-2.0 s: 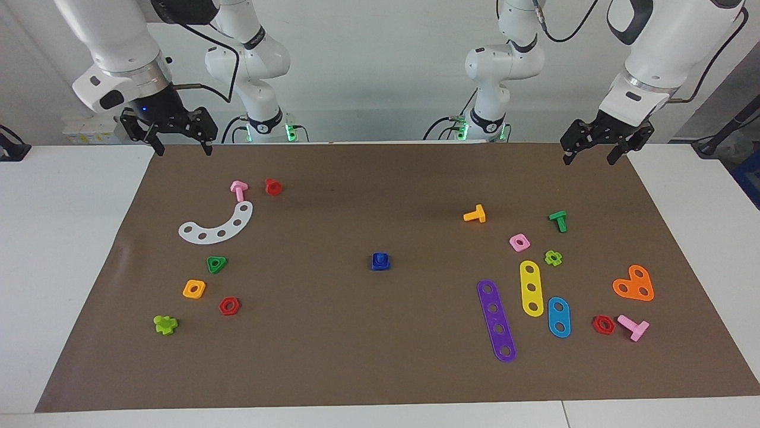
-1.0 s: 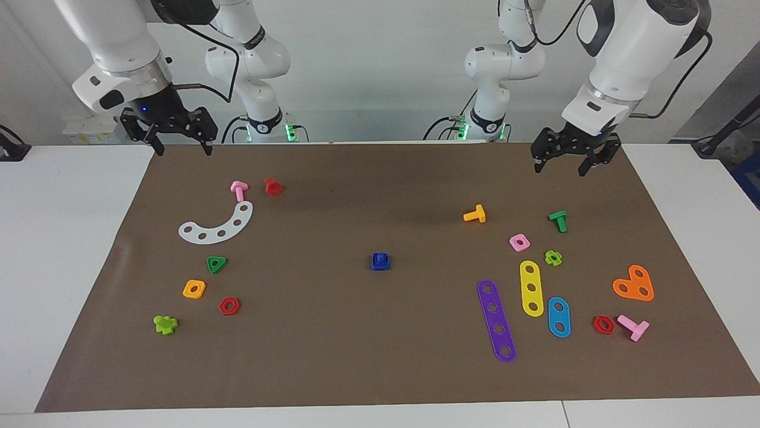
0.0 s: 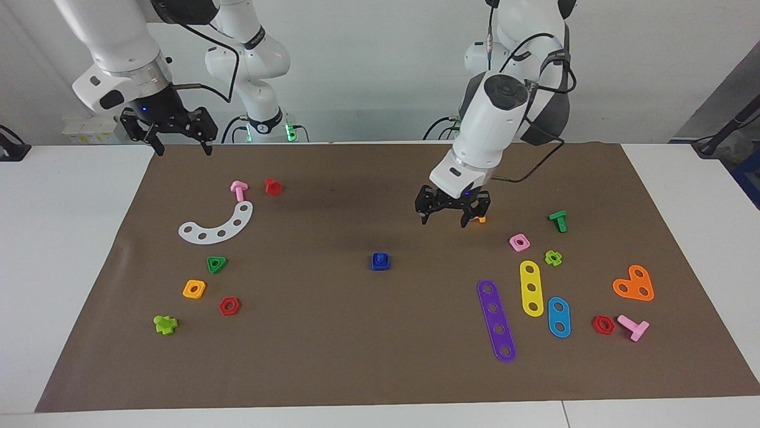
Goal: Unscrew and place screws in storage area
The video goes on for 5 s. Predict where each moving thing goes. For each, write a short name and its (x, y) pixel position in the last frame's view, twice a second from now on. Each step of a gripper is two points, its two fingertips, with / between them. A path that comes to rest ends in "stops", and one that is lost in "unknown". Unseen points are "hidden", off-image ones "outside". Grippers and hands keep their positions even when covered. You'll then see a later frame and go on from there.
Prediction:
blue square nut: (380, 259) (380, 259) (380, 259) (380, 259) (380, 259) (380, 259) (380, 259) (381, 259) (382, 258) (384, 255) (429, 267)
robot's left gripper: (413, 227)/(448, 230) (377, 249)/(410, 252) (374, 258)/(405, 262) (367, 261)/(396, 265) (367, 261)/(395, 265) (368, 261)/(391, 264) (370, 261)/(390, 264) (372, 261)/(389, 263) (375, 259)/(391, 261) (376, 255)/(393, 256) (423, 271)/(441, 271)

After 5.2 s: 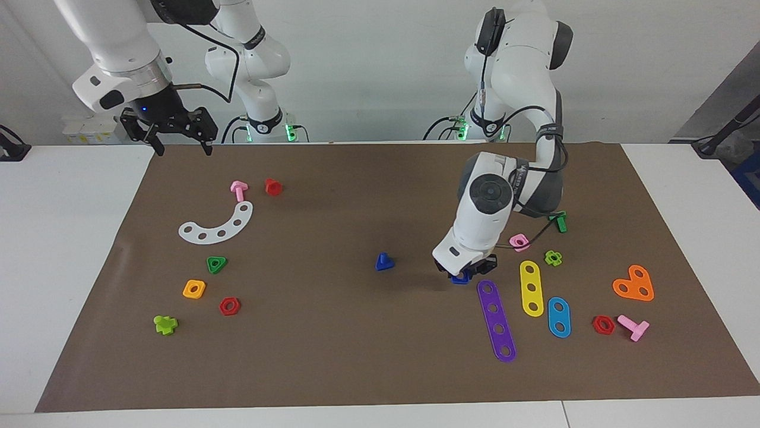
blue square nut: (461, 277) (487, 269) (488, 263) stops
robot's left gripper: (449, 275)/(466, 276) (481, 266)/(498, 268) (478, 257)/(500, 261) (497, 255)/(532, 259) (552, 237)/(590, 239) (571, 203)/(611, 202) (575, 181)/(616, 179) stops

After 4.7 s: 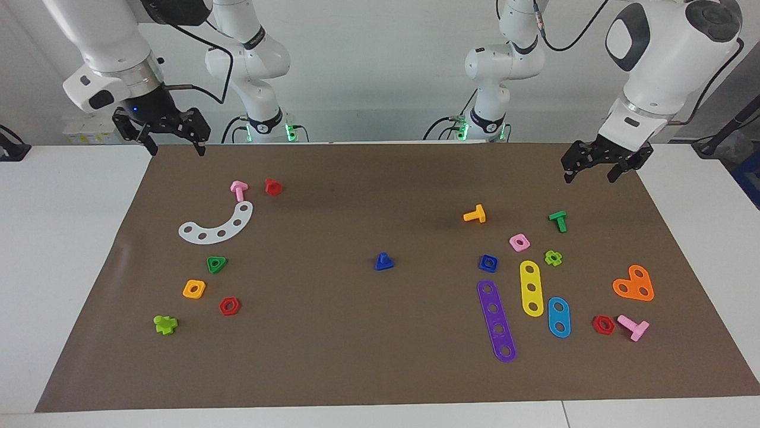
blue triangular-head screw: (384, 262) (384, 262) (384, 262) (384, 262) (384, 262) (384, 262) (376, 264) (313, 262) (251, 261) (239, 263) (240, 264)
robot's right gripper: (153, 152)/(197, 153) (191, 166)/(237, 164) (327, 219)/(366, 219) (370, 255)/(401, 254) (376, 259)/(390, 259) (378, 261)/(391, 261) (379, 262)/(386, 262) (307, 262)/(314, 262) (234, 259)/(241, 258) (233, 261)/(240, 261) (226, 265)/(244, 264)

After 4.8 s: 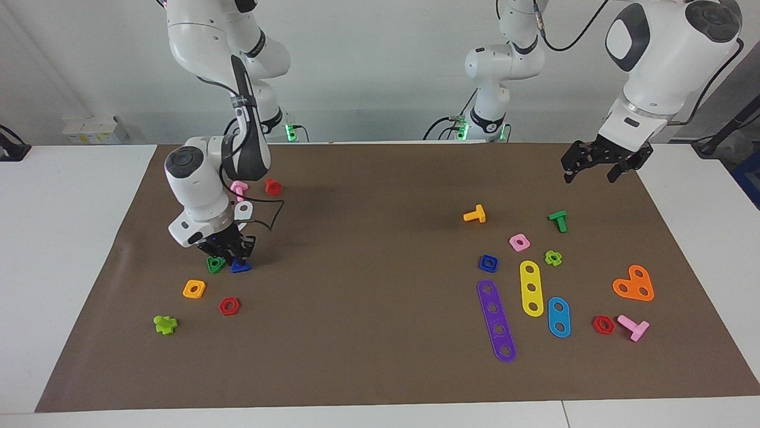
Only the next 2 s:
robot's right gripper: (232, 263)/(242, 263) (193, 252)/(230, 252) (154, 180)/(195, 183) (144, 150)/(187, 154) (148, 150)/(191, 155)

